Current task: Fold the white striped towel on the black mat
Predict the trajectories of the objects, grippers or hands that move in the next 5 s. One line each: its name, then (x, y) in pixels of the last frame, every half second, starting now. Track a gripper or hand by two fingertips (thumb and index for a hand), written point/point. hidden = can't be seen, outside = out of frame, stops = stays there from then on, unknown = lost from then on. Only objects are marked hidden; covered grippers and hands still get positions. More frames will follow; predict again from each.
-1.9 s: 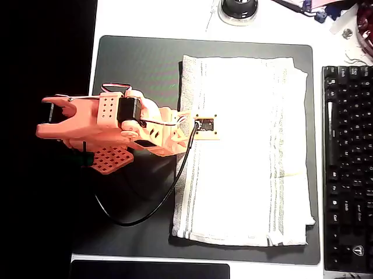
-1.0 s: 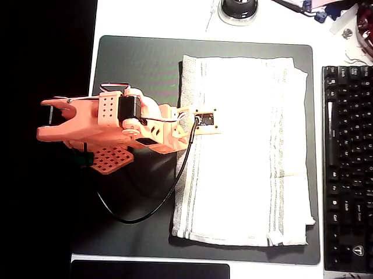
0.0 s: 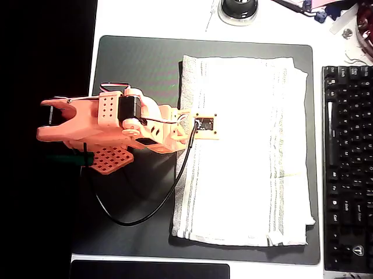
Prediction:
white striped towel: (242, 152) (242, 152) (242, 152) (242, 152) (242, 152) (242, 151) (242, 150) (244, 146) (247, 167) (244, 187) (243, 190)
orange robot gripper: (184, 142)/(184, 136) (185, 136)/(184, 131) (202, 99)/(199, 92) (235, 62)/(228, 49) (242, 69)/(244, 49) (241, 74)/(248, 56) (240, 70)/(244, 63) (261, 64)/(261, 58) (283, 115)/(283, 110) (256, 207)/(259, 201) (240, 228)/(251, 215)
human hand: outside outside outside (30, 222)/(44, 203) (54, 223)/(70, 206) (68, 224)/(86, 207) (63, 218)/(83, 204) (35, 251)/(58, 235) outside outside outside

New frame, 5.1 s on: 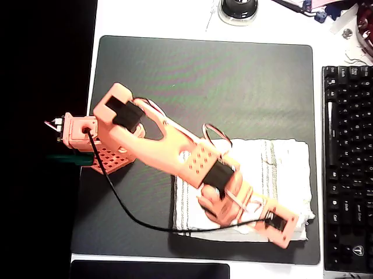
white striped towel: (243, 190) (243, 190) (243, 190) (243, 190) (233, 190) (241, 193) (249, 194) (255, 194) (261, 194) (265, 194) (266, 193)
orange robot gripper: (238, 228)/(251, 214) (188, 198)/(200, 184) (172, 201)/(186, 187) (176, 199)/(181, 194) (174, 197)/(179, 192) (216, 195)/(220, 190) (247, 194)/(251, 188) (264, 194)/(268, 186) (281, 194)/(285, 184) (288, 187)/(292, 177) (282, 170)/(284, 162)

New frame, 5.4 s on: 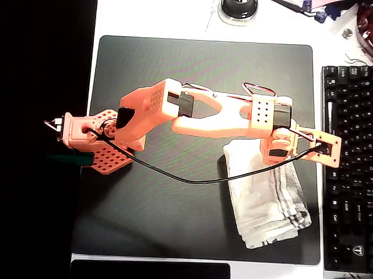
orange robot gripper: (276, 157)/(277, 151) (289, 167)/(291, 159) (282, 203)/(286, 193) (273, 213)/(278, 202) (248, 225)/(257, 214) (236, 236)/(245, 227) (229, 238)/(235, 232) (227, 240)/(235, 232) (215, 182)/(219, 175) (200, 155)/(202, 149) (186, 140)/(186, 134)

